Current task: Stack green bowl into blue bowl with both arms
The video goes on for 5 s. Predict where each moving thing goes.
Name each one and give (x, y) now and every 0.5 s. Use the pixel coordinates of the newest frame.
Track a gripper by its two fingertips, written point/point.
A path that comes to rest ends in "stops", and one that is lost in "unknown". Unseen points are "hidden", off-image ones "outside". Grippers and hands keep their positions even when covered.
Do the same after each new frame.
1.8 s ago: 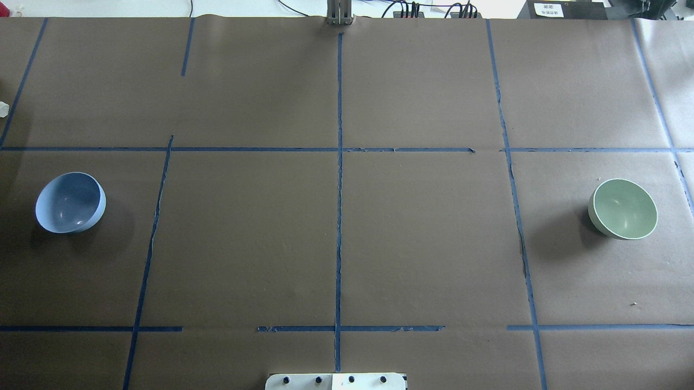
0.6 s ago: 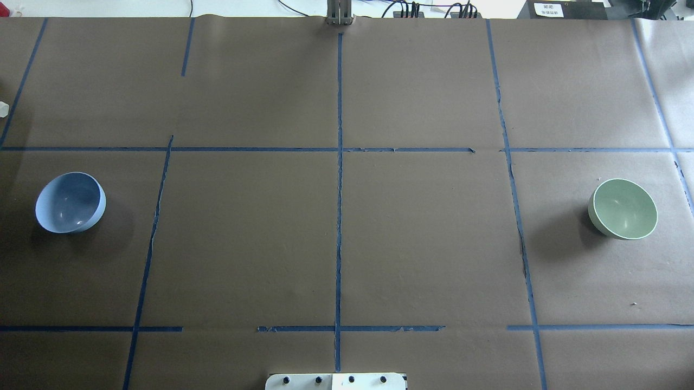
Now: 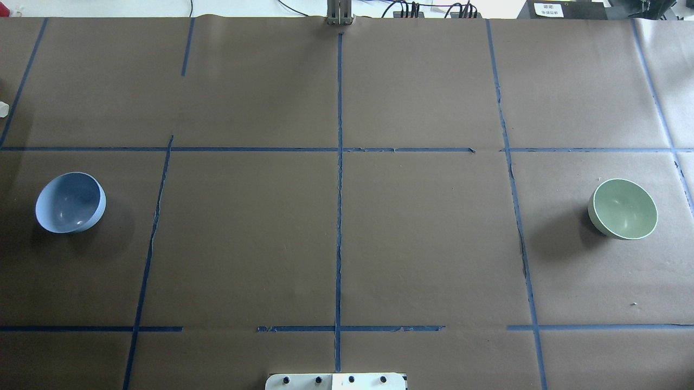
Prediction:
blue bowl: (71, 203) (71, 203) (71, 203) (71, 203) (71, 203) (85, 198) (180, 188) (289, 198) (332, 223) (334, 230) (334, 232)
robot's left gripper: outside outside outside/(38, 190) (22, 208)/(59, 205) (36, 212)/(55, 210) (57, 207)/(59, 207) (131, 184)/(133, 183) (265, 216)/(267, 215) (302, 238)/(304, 237) (302, 242)/(311, 239) (274, 219)/(315, 202)

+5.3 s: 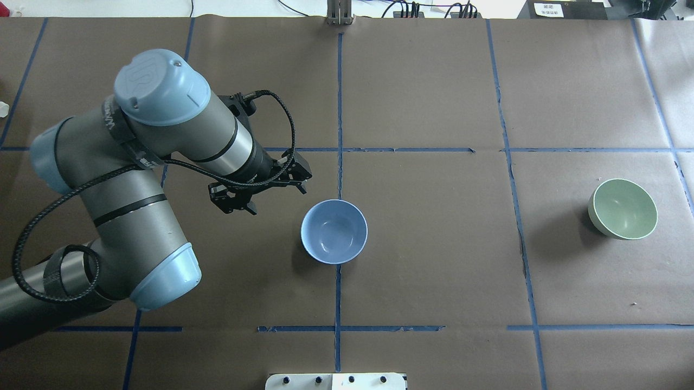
green bowl: (622, 209) (622, 209) (622, 209) (622, 209) (622, 209) (622, 208) (609, 195) (566, 173) (483, 155) (401, 140) (344, 178)
robot's left gripper: (257, 210)/(302, 191) (222, 207)/(270, 189) (156, 206)/(210, 196) (134, 209)/(189, 202) (132, 210)/(187, 203) (130, 211)/(185, 204) (129, 211)/(184, 204) (113, 213)/(167, 212) (68, 198)/(123, 199) (14, 174)/(69, 183) outside/(39, 167)
robot's right gripper: outside outside (691, 194)/outside (654, 210)/(689, 215) (645, 217)/(680, 222) (640, 213)/(652, 215) (635, 206)/(636, 206) (589, 175)/(591, 175) (510, 150)/(512, 151) (420, 153)/(422, 154) (365, 190)/(367, 190)

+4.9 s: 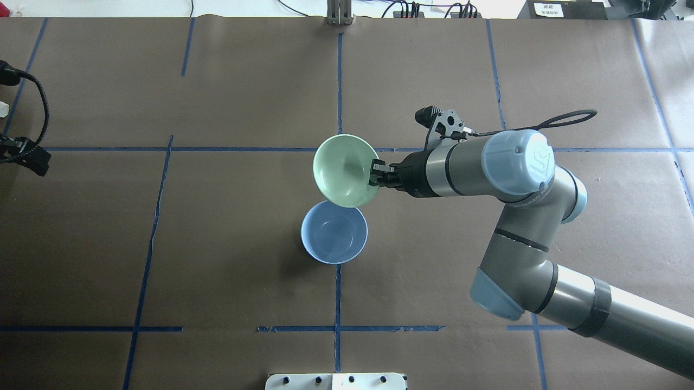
green bowl: (347, 171) (332, 199) (329, 219) (333, 229) stops
robot's left gripper: outside/(43, 171) outside/(27, 159) outside/(21, 158) outside/(23, 160) outside/(3, 155) outside outside outside outside outside outside
robot's right gripper: (372, 182)/(374, 183) (356, 213)/(357, 213) (354, 223)/(357, 224) (346, 221)/(377, 229) (372, 202)/(414, 211) (444, 174)/(489, 172) (557, 157)/(600, 149) (669, 142)/outside outside outside outside

